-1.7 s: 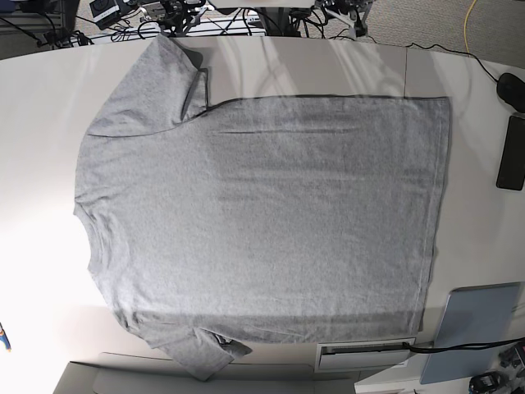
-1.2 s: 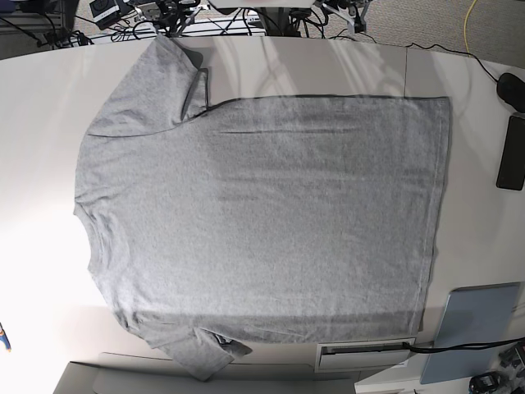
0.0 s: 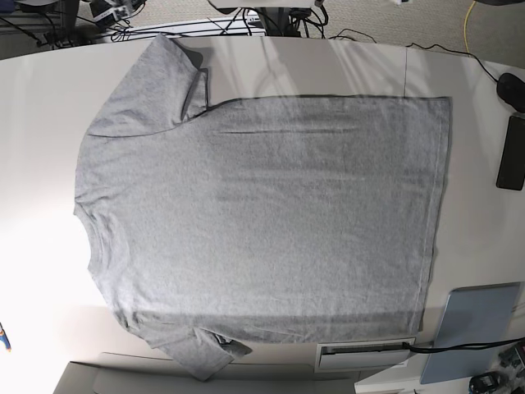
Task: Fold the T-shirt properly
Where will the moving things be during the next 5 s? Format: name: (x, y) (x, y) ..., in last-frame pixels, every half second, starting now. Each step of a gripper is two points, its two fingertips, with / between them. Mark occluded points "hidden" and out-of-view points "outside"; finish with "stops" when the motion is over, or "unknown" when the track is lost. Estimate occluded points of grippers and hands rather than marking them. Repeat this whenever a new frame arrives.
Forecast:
grey T-shirt: (254, 212) (254, 212) (254, 212) (254, 212) (254, 212) (254, 212) (254, 212) (254, 212) (254, 212) (254, 200) (254, 175)
robot's left gripper: outside (426, 29)/(410, 21) (444, 91)/(427, 73) (435, 108)/(421, 89) (439, 128)/(426, 109) (427, 114)/(426, 113) (426, 113)/(425, 112) (426, 113)/(425, 112) (426, 113)/(425, 112) (426, 100)/(425, 99) (442, 72)/(441, 70)
robot's right gripper: outside (121, 0)/(109, 8) (85, 67)/(72, 79) (78, 77)/(59, 97) (79, 81)/(60, 101) (85, 79)/(69, 101) (108, 77)/(99, 99) (126, 88)/(119, 110) (127, 101)/(125, 110) (111, 92)/(110, 94) (106, 54)/(105, 55)

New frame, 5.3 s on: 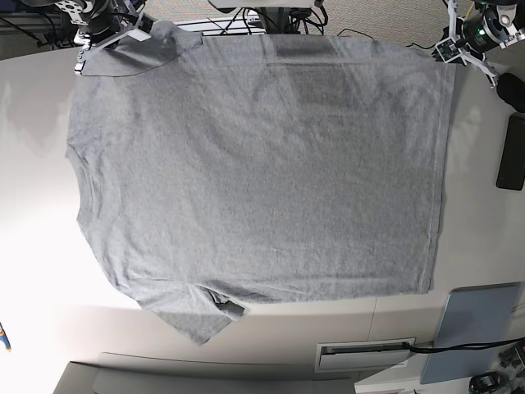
grey T-shirt: (254, 168) (254, 194) (254, 210) (254, 212) (254, 213) (254, 214) (254, 216) (254, 214) (254, 214) (254, 211) (252, 184)
robot's left gripper: (439, 62)/(438, 61) (452, 103)/(450, 102) (449, 144)/(448, 143) (452, 161)/(451, 160) (453, 168)/(452, 167) (456, 186)/(455, 185) (458, 186)/(457, 185) (464, 191)/(449, 181) (450, 185)/(450, 185) (422, 146)/(422, 146) (431, 109)/(431, 109)
robot's right gripper: (106, 41)/(105, 43) (94, 114)/(93, 116) (99, 166)/(98, 167) (106, 189)/(105, 191) (109, 193)/(108, 195) (109, 193)/(108, 195) (109, 193)/(108, 195) (107, 197)/(100, 205) (89, 185)/(88, 186) (112, 161)/(111, 161) (109, 116)/(109, 116)

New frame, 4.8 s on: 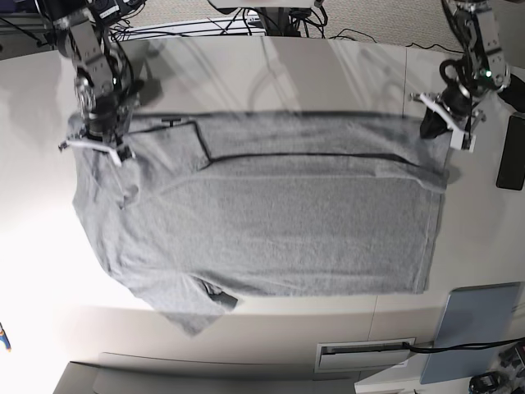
grey T-shirt: (253, 207) (250, 149) (251, 147) (252, 145) (253, 144) (253, 144) (253, 144) (253, 144) (253, 143) (253, 138) (254, 129)
robot's left gripper: (429, 132)/(429, 132) (427, 70)/(427, 70) (431, 94)/(430, 93) (456, 185)/(440, 182) (446, 226)/(432, 226) (439, 229)/(426, 230) (424, 227)/(422, 227) (422, 227)/(420, 227) (421, 227)/(419, 227) (418, 231)/(416, 231) (421, 198)/(419, 198)
robot's right gripper: (110, 137)/(109, 138) (98, 82)/(97, 83) (73, 120)/(73, 120) (88, 179)/(64, 189) (115, 200)/(93, 206) (130, 200)/(108, 208) (128, 209)/(106, 217) (150, 255)/(131, 259) (145, 240)/(136, 242) (128, 245)/(127, 245) (100, 225)/(99, 225)

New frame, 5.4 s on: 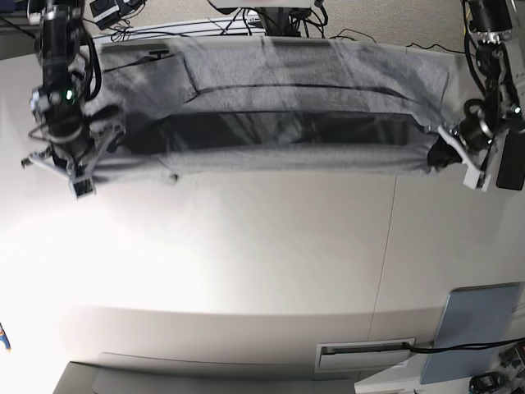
robot's left gripper: (435, 167)/(434, 166) (440, 132)/(438, 131) (439, 127)/(437, 127) (439, 127)/(438, 127) (438, 123)/(437, 123) (443, 131)/(441, 131) (445, 119)/(440, 117) (459, 118)/(439, 115) (433, 107)/(430, 107) (458, 134)/(454, 133) (362, 119)/(358, 117)
robot's right gripper: (83, 169)/(82, 170) (82, 115)/(80, 115) (86, 90)/(85, 91) (84, 86)/(82, 87) (89, 83)/(73, 91) (89, 86)/(72, 93) (89, 86)/(72, 94) (89, 87)/(73, 94) (90, 87)/(73, 95) (91, 90)/(74, 98) (90, 92)/(74, 99)

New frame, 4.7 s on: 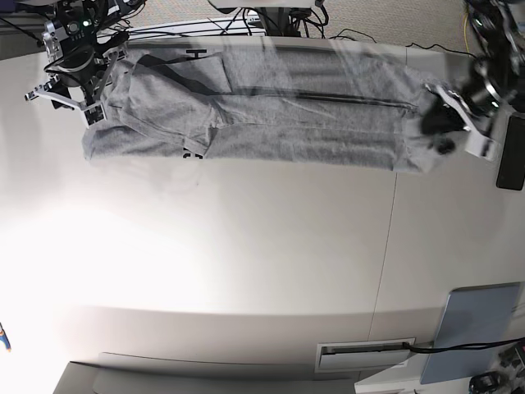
grey T-shirt: (264, 105) (249, 105) (234, 105) (221, 105) (221, 105) (221, 105) (221, 105) (221, 105) (223, 106) (227, 107) (198, 110)
robot's left gripper: (428, 133)/(424, 132) (315, 118)/(311, 117) (263, 113)/(257, 110) (269, 126)/(252, 114) (269, 127)/(268, 126) (257, 170)/(243, 160) (242, 158)/(223, 141) (241, 152)/(222, 136) (242, 152)/(222, 136) (245, 148)/(226, 132) (250, 141)/(231, 125)
robot's right gripper: (91, 91)/(74, 99) (91, 92)/(74, 99) (91, 92)/(74, 99) (91, 92)/(74, 99) (91, 92)/(74, 100) (91, 102)/(74, 108) (58, 105)/(35, 107) (100, 97)/(78, 96) (126, 95)/(106, 93) (156, 101)/(137, 103) (117, 111)/(113, 112)

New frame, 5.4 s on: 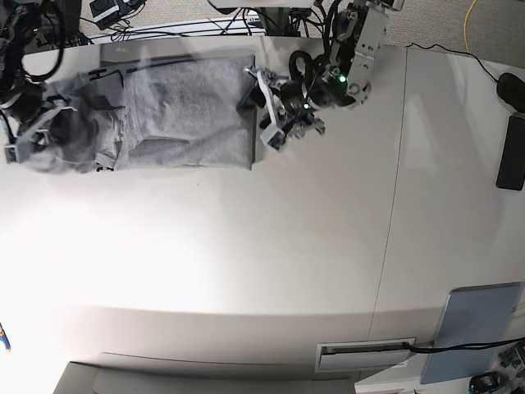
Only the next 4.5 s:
grey T-shirt: (144, 115) (177, 117) (191, 117) stops
robot's left gripper: (261, 126)/(241, 111) (255, 126)/(236, 112) (255, 126)/(236, 112) (255, 127)/(236, 112) (255, 126)/(236, 112) (255, 126)/(236, 112) (255, 126)/(236, 112) (255, 126)/(236, 112) (263, 136)/(243, 118) (272, 143)/(251, 126)
robot's right gripper: (74, 132)/(70, 132) (191, 120)/(187, 122) (233, 108)/(218, 121) (212, 117)/(195, 131) (175, 99)/(158, 109) (168, 94)/(166, 95) (210, 79)/(209, 81) (225, 67)/(216, 79) (161, 114)/(148, 125) (205, 89)/(193, 101)

